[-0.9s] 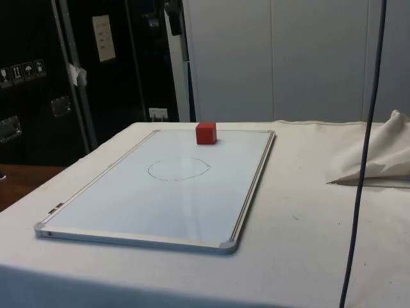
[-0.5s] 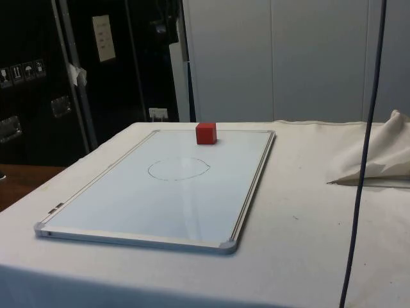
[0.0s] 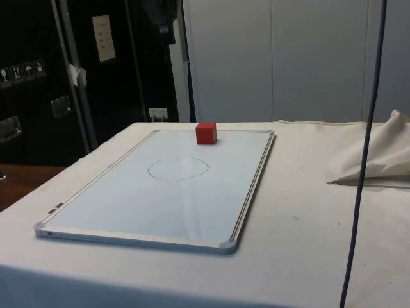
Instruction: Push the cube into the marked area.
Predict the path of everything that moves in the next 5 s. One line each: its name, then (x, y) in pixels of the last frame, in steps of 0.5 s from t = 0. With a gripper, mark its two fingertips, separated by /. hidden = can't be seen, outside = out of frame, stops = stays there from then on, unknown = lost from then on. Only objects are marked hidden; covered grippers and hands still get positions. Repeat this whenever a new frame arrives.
red cube: (206, 133) (206, 133) (206, 133) (206, 133) (206, 133) (206, 133) (206, 133) (206, 133) (206, 133) (201, 136) (194, 140)
robot gripper: (168, 44)/(170, 42) (168, 54)/(170, 53) (179, 71)/(181, 70) (189, 84)/(191, 83) (198, 97)/(200, 96) (205, 107)/(207, 105) (213, 116)/(214, 115) (213, 122)/(215, 121) (212, 126)/(214, 125) (208, 129)/(209, 128) (200, 132)/(202, 131)

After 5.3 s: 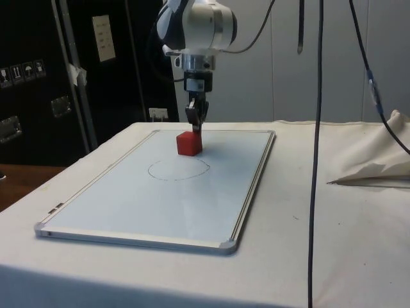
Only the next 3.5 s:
red cube: (190, 143) (178, 148) (174, 153) (170, 157) (167, 160) stops
robot gripper: (196, 134)/(198, 133) (184, 141)/(186, 139) (175, 144)/(177, 143) (166, 148)/(168, 146) (159, 148)/(161, 146) (155, 132)/(157, 130) (151, 116)/(153, 114) (149, 106)/(151, 104)

